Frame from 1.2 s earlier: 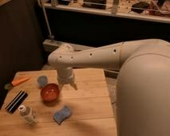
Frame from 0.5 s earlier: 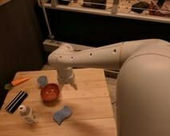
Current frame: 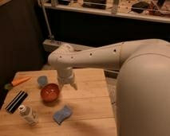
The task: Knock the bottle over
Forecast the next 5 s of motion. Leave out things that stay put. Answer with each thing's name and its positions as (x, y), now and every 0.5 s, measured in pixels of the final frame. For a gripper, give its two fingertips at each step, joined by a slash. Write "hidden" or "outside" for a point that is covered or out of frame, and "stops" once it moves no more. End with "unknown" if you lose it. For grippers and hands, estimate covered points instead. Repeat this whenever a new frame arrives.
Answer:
white plastic bottle: (29, 115) (29, 115) (29, 115) (29, 115) (29, 115) (29, 115) (29, 115) (29, 115) (26, 117) (23, 125) hidden
robot's right gripper: (60, 90)/(76, 88) (60, 89)/(76, 88) (60, 89)/(76, 88) (58, 89)/(74, 86) (47, 91)/(61, 85) (48, 97)/(50, 96) (46, 102)/(47, 101) (42, 102)/(43, 101) (34, 107)/(35, 106) (23, 111)/(24, 110) (31, 100)/(32, 99)

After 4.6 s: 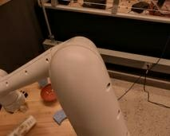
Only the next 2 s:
robot's right gripper: (23, 111)/(24, 109) (33, 98)/(34, 97) (35, 97)/(40, 93) (28, 100)/(46, 90) (27, 101)/(47, 89)

